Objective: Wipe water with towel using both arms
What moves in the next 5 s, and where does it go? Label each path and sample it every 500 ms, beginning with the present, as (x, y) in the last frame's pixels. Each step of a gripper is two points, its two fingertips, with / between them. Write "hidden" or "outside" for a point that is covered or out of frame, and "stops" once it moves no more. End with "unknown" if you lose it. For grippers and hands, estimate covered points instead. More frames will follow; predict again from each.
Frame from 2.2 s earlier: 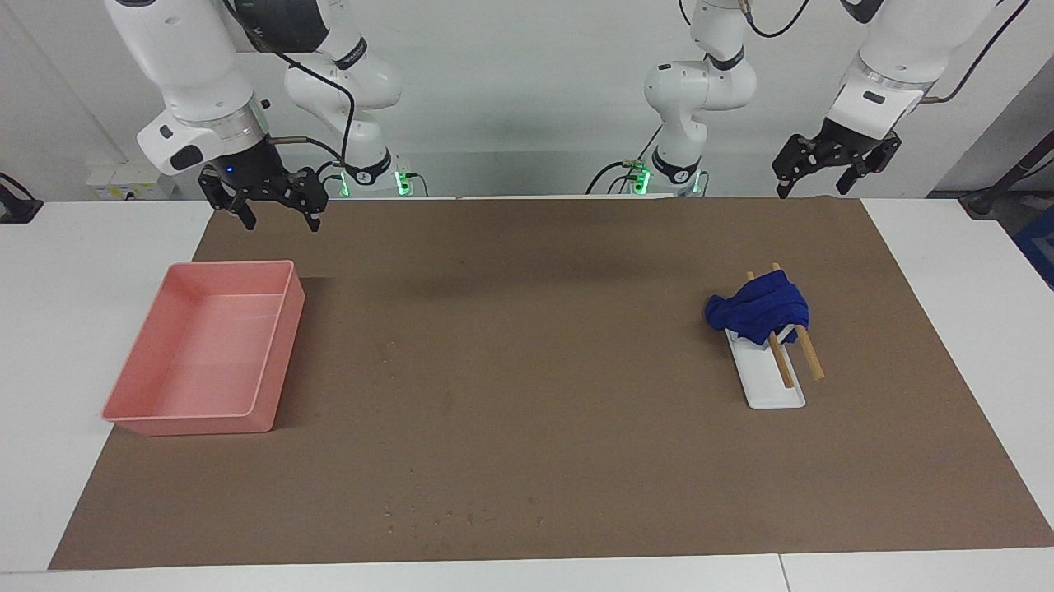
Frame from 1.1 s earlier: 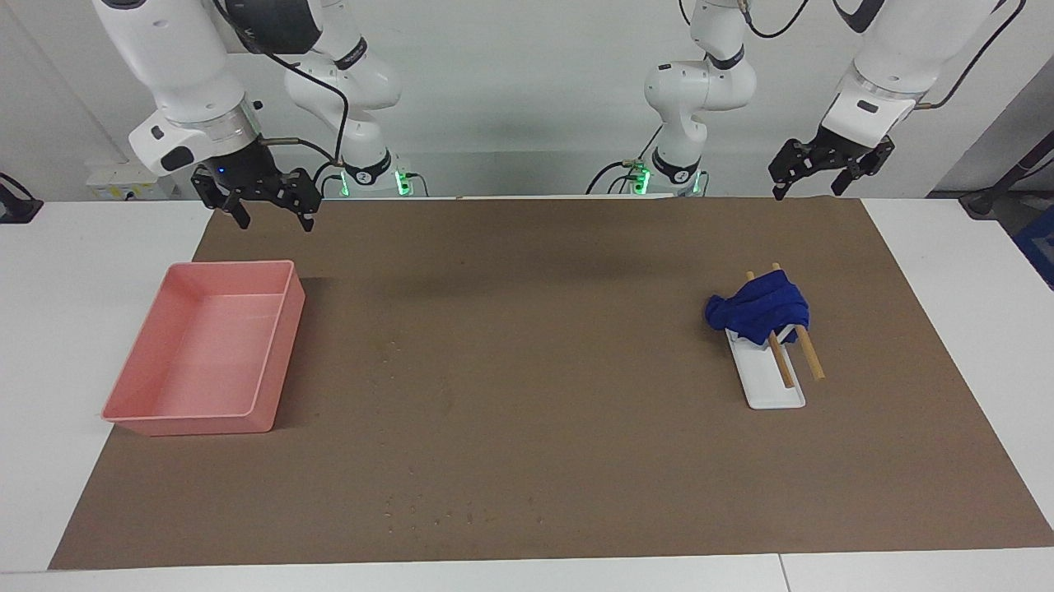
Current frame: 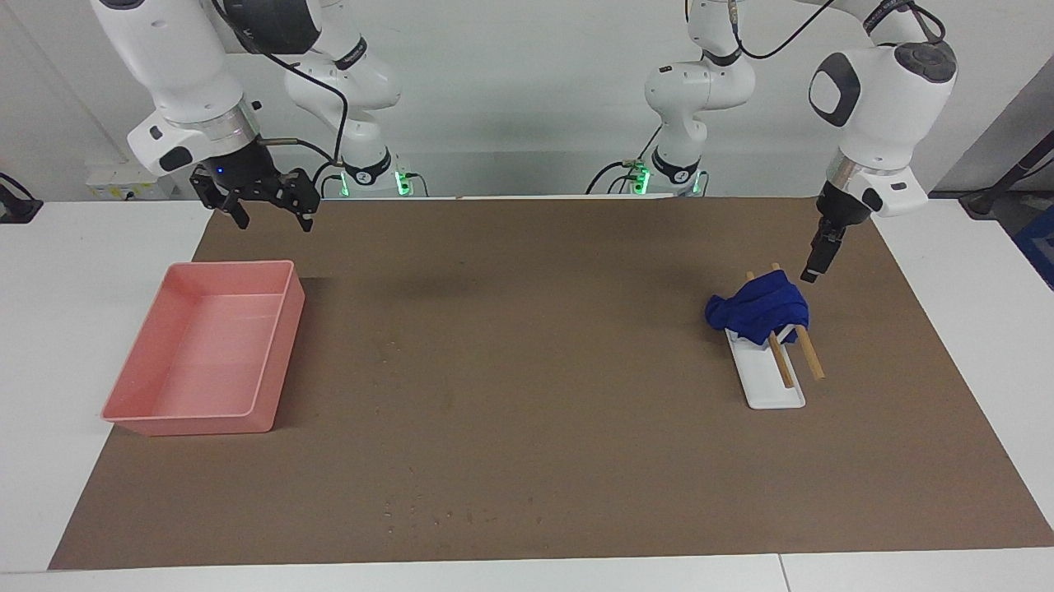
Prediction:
blue towel: (759, 307) (759, 307) (759, 307) (758, 309) (756, 310) (758, 314) (760, 312) (745, 299) (695, 288) (614, 285) (556, 268)
robot's left gripper: (809, 278)/(819, 247) (801, 307)/(786, 272) (806, 327)/(786, 291) (795, 327)/(777, 291) (789, 327)/(772, 292) (784, 322)/(779, 313) (781, 310)/(778, 302) (764, 294)/(762, 286) (717, 280)/(714, 271) (620, 278)/(617, 270) (568, 259)/(563, 252)
robot's right gripper: (247, 224)/(306, 227) (248, 224)/(306, 227) (249, 224)/(308, 227) (250, 224)/(308, 227) (250, 224)/(308, 227) (249, 224)/(307, 227) (249, 224)/(307, 227) (272, 221)/(327, 227) (335, 216)/(377, 231) (435, 220)/(454, 247) (487, 222)/(500, 255)

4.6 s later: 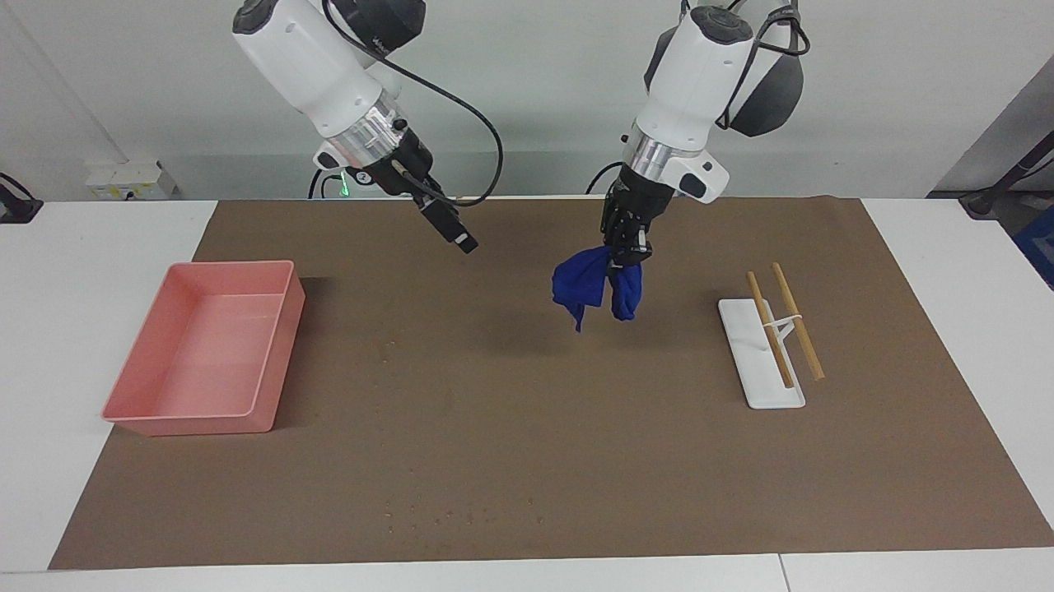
blue towel: (596, 285) (546, 264) (514, 253) (508, 251) (510, 250) (512, 250) (501, 255) (463, 280) (386, 344) (349, 391) (363, 387)
robot's left gripper: (609, 276)/(606, 268) (557, 253)/(553, 246) (515, 236)/(511, 230) (515, 236)/(511, 229) (522, 233)/(518, 227) (526, 235)/(522, 228) (589, 257)/(575, 228) (710, 271)/(702, 230) (786, 259)/(800, 224) (784, 251)/(821, 228) (787, 234)/(835, 220)
robot's right gripper: (453, 220)/(470, 249) (489, 226)/(501, 261) (510, 224)/(524, 257) (517, 242)/(522, 253) (517, 246)/(518, 250) (516, 247)/(517, 251) (505, 253)/(506, 256) (483, 268)/(485, 271) (376, 340)/(379, 343) (348, 402)/(351, 404) (363, 371)/(367, 373)

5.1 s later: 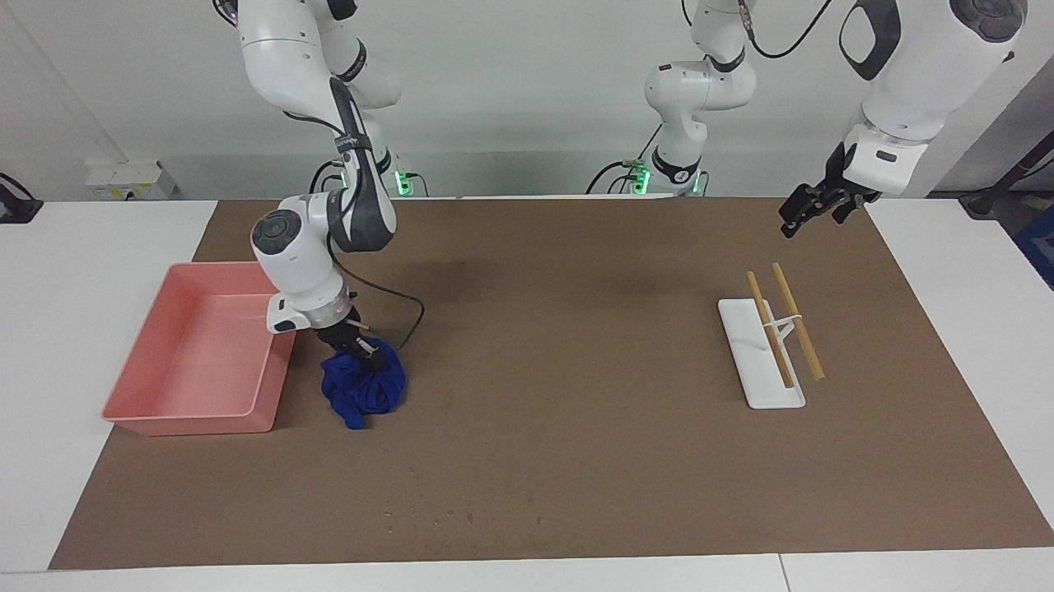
blue towel: (364, 381) (371, 345) (380, 306) (330, 269) (246, 265) (206, 297) (240, 314) stops
robot's left gripper: (789, 233)/(837, 219) (788, 233)/(836, 220) (783, 231)/(831, 218) (783, 234)/(833, 223) (781, 235)/(831, 224) (780, 236)/(830, 225) (774, 236)/(824, 226) (773, 236)/(824, 226) (773, 236)/(823, 226) (773, 236)/(823, 226) (759, 237)/(810, 229)
robot's right gripper: (363, 365)/(367, 367) (368, 333)/(372, 335) (379, 290)/(383, 292) (350, 264)/(354, 265) (237, 247)/(242, 249) (205, 287)/(210, 289) (206, 291)/(234, 300) (196, 265)/(247, 274) (217, 246)/(274, 254) (215, 224)/(276, 231) (212, 215)/(273, 222)

